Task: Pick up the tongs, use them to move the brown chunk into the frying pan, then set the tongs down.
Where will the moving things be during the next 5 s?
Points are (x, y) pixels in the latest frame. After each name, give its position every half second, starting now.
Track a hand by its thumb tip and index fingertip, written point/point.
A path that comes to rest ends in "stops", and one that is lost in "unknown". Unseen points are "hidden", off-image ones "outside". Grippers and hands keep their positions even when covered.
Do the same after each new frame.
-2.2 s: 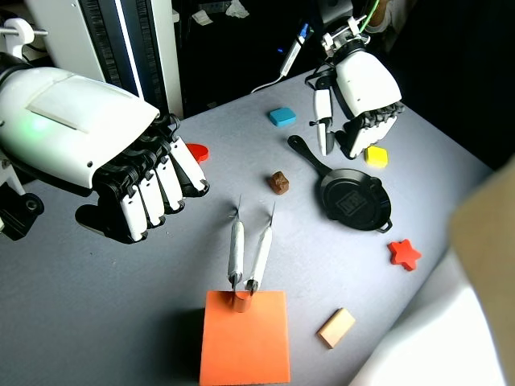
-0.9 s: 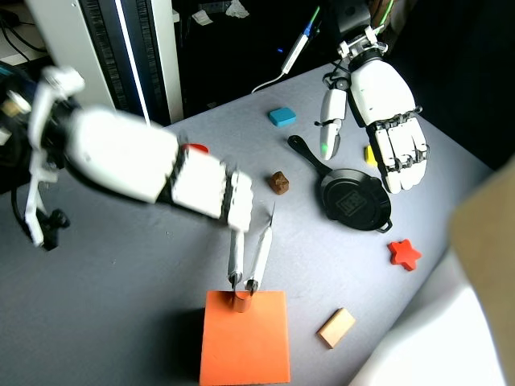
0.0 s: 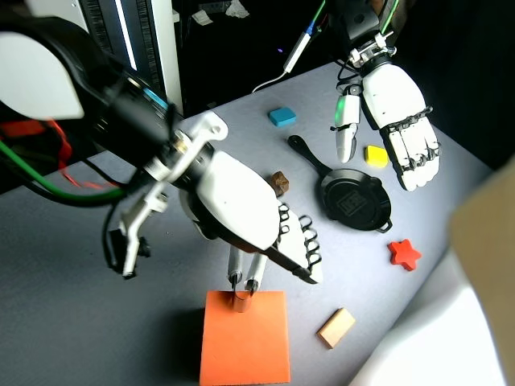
white-handled metal tongs: (249, 254) (249, 254) (249, 254) (249, 254) (247, 253) (246, 250) (253, 229) (254, 205) (249, 186) (245, 166) (243, 170)
left robot hand: (211, 232) (215, 242) (217, 254) (220, 261) (225, 261) (229, 261) (234, 243) (239, 216) (242, 190) (245, 163) (243, 165)
right robot hand: (344, 161)/(409, 189) (335, 159)/(393, 187) (330, 160)/(385, 186) (329, 161)/(383, 185) (329, 160)/(383, 185) (328, 161)/(382, 186) (327, 161)/(383, 185) (327, 161)/(383, 185) (327, 161)/(382, 185) (327, 162)/(381, 186) (337, 162)/(390, 185)

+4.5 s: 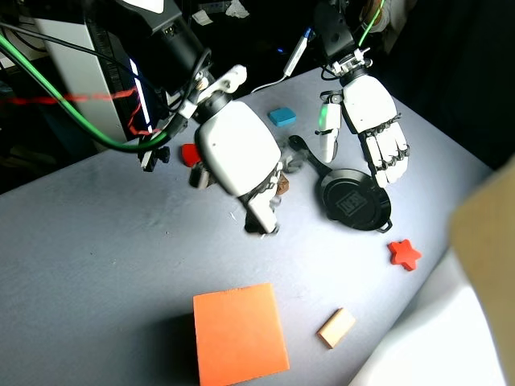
white-handled metal tongs: (245, 166) (243, 170) (241, 173) (240, 177) (242, 183) (244, 187) stops
left robot hand: (245, 163) (243, 165) (241, 168) (240, 171) (240, 176) (241, 180) (244, 178) stops
right robot hand: (327, 162)/(381, 186) (337, 162)/(390, 185) (347, 163)/(399, 184) (353, 163)/(405, 183) stops

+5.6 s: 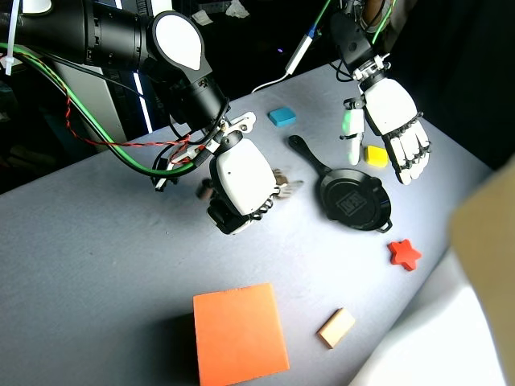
white-handled metal tongs: (249, 186) (253, 180) (255, 174) (287, 182) (319, 191) (321, 194) (316, 196) (313, 192) (275, 177) (264, 188) (259, 206)
brown chunk: (279, 186) (285, 189) (287, 183) hidden hidden hidden hidden hidden (336, 200) stops
left robot hand: (247, 179) (251, 175) (253, 167) (285, 175) (317, 183) (319, 186) (314, 188) (309, 183) (270, 168) (254, 175) (245, 188)
right robot hand: (353, 163)/(406, 183) (353, 163)/(406, 183) (353, 164)/(406, 183) (358, 164)/(411, 183) (363, 165)/(416, 183) (367, 165)/(420, 182) (370, 165)/(424, 182) (369, 166)/(423, 182) (363, 169)/(419, 188) (348, 169)/(404, 190) (330, 167)/(386, 192)

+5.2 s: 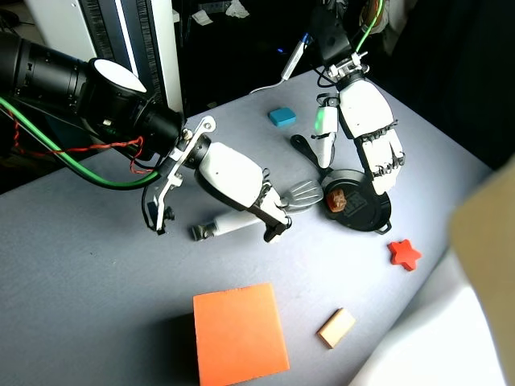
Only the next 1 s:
white-handled metal tongs: (257, 213) (247, 198) (244, 195)
left robot hand: (241, 193) (224, 187) (196, 177)
right robot hand: (323, 166)/(379, 193) (320, 166)/(374, 193) (315, 165)/(351, 189)

